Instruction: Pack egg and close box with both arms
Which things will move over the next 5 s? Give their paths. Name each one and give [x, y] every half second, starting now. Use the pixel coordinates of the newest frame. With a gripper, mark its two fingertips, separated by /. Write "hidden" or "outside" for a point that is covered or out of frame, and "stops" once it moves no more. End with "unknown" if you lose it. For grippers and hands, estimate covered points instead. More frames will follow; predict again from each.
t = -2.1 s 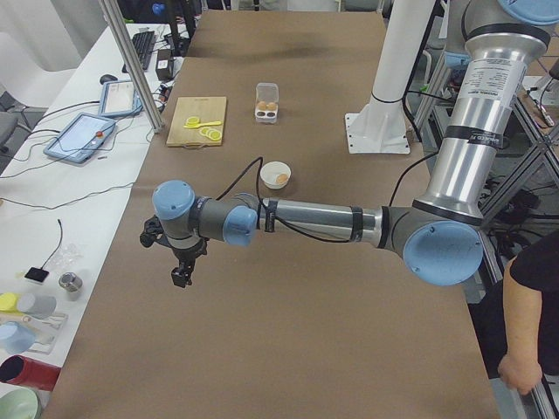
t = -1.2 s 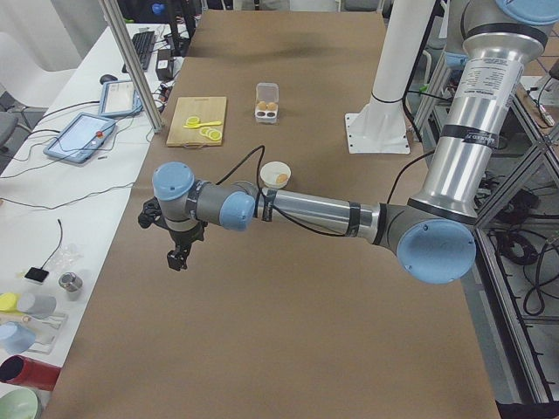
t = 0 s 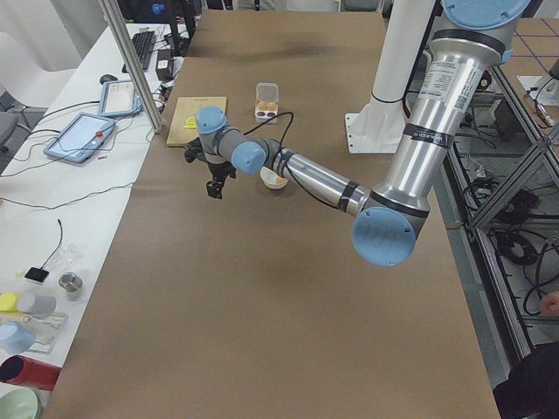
robot's left gripper: [220, 198]/[232, 179] [245, 185]/[255, 168] [261, 178]/[271, 163] [270, 175]/[279, 162] [271, 175]/[281, 162] [273, 179]/[282, 166] [276, 182]/[284, 171] [279, 183]/[286, 173] [281, 184]/[288, 173] [282, 183]/[289, 173] [280, 178]/[286, 169]

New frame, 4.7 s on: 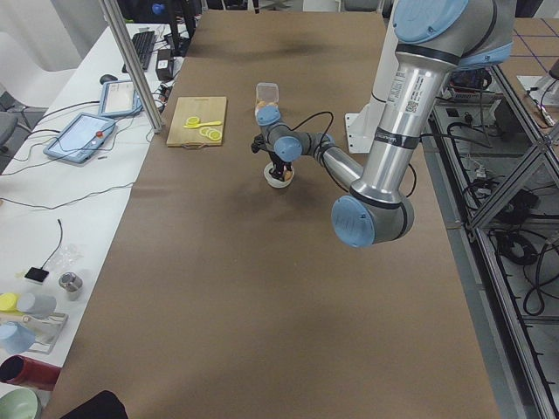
brown egg: [287, 175] [280, 169] hidden hidden hidden hidden [252, 100] hidden hidden hidden hidden
robot's left gripper: [282, 181]/[289, 172] [277, 175]/[283, 167] [266, 165]/[272, 157] [257, 145]/[263, 136] [248, 130]/[253, 120] [243, 114]/[247, 104] [248, 107]/[252, 97] [255, 104]/[258, 95] [260, 106]/[264, 97] [263, 107]/[267, 98] [264, 110]/[267, 101]

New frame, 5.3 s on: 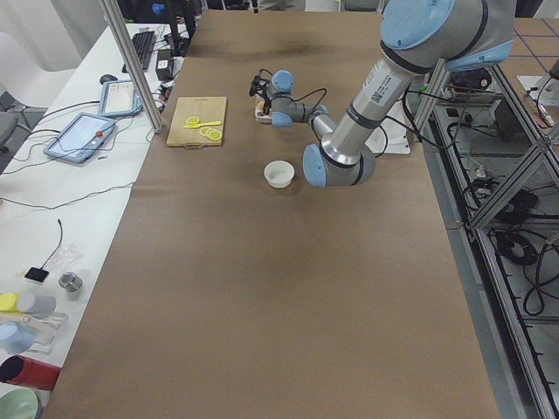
robot's left gripper: [263, 111]/[267, 100] [263, 111]/[267, 100] [255, 115]/[261, 102] [239, 125]/[246, 110] [217, 141]/[225, 124] [208, 162]/[217, 145] [203, 184]/[214, 166] [209, 195]/[220, 177] stops
robot's right gripper: [255, 11]/[254, 3] [255, 11]/[254, 3] [253, 10]/[252, 2] [251, 10]/[249, 2] [255, 21]/[252, 14] [262, 28]/[255, 21] [272, 47]/[264, 42] [285, 68]/[278, 65] [286, 77]/[280, 75] [279, 79]/[272, 78] [274, 84]/[268, 83]

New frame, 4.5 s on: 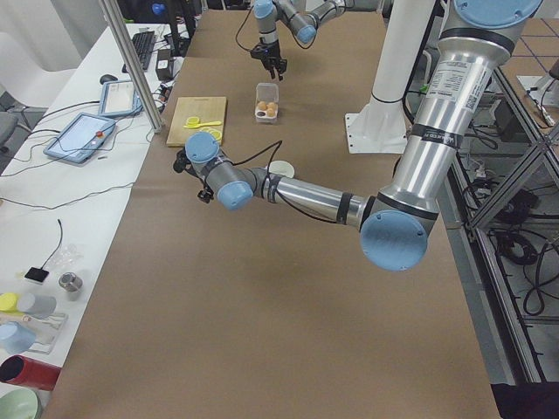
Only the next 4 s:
robot's left gripper: [211, 198]/[221, 180] [210, 198]/[221, 180] [211, 198]/[221, 180] [210, 200]/[221, 182] [210, 203]/[220, 185] [210, 220]/[222, 200] [198, 267]/[211, 241] [201, 288]/[214, 260] [205, 296]/[216, 268]
robot's right gripper: [279, 80]/[272, 78] [274, 84]/[268, 83] [272, 85]/[267, 84] [278, 92]/[271, 91] [274, 88]/[265, 86] [257, 56]/[247, 52] [247, 25]/[245, 19] [247, 18]/[245, 10] [250, 14]/[249, 5]

